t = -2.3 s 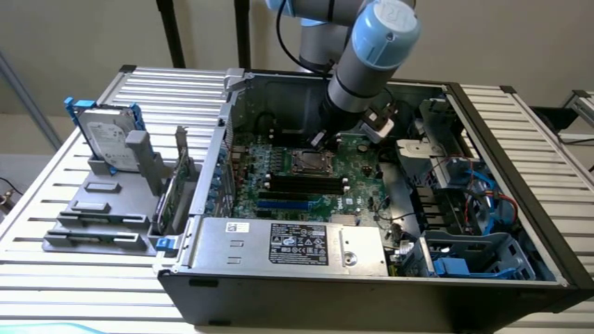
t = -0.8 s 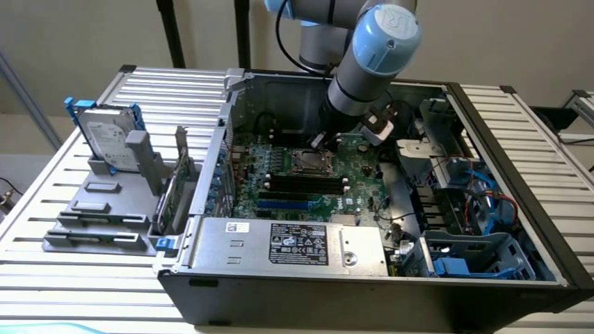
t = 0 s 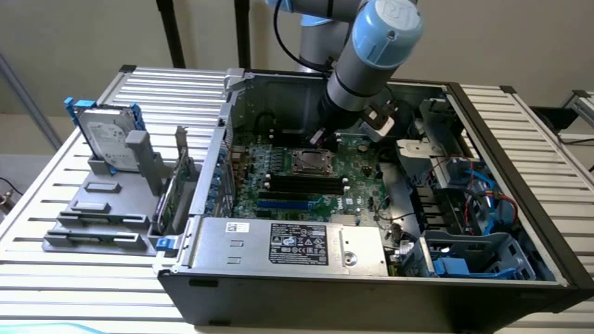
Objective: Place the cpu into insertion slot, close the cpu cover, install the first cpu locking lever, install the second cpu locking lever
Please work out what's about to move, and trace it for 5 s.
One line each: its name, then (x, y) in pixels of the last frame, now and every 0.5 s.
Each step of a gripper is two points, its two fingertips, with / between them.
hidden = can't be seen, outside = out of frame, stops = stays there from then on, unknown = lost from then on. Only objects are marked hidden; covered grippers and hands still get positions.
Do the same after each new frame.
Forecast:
gripper: (318, 147)/(318, 147) (316, 147)/(316, 147) (316, 147)/(316, 147) (316, 147)/(316, 147) (316, 147)/(316, 147) (316, 148)/(316, 148) (318, 149)/(318, 149) (319, 152)/(319, 152) (318, 156)/(318, 156) (313, 160)/(313, 160) (302, 163)/(302, 162)

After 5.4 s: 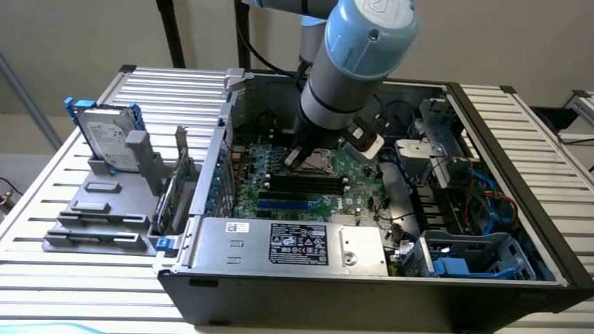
gripper: (298, 162)/(298, 162) (295, 162)/(295, 161) (294, 161)/(294, 161) (294, 163)/(294, 163) (293, 165)/(293, 165) (291, 165)/(291, 165) (290, 166)/(290, 165) (290, 167)/(290, 167) stops

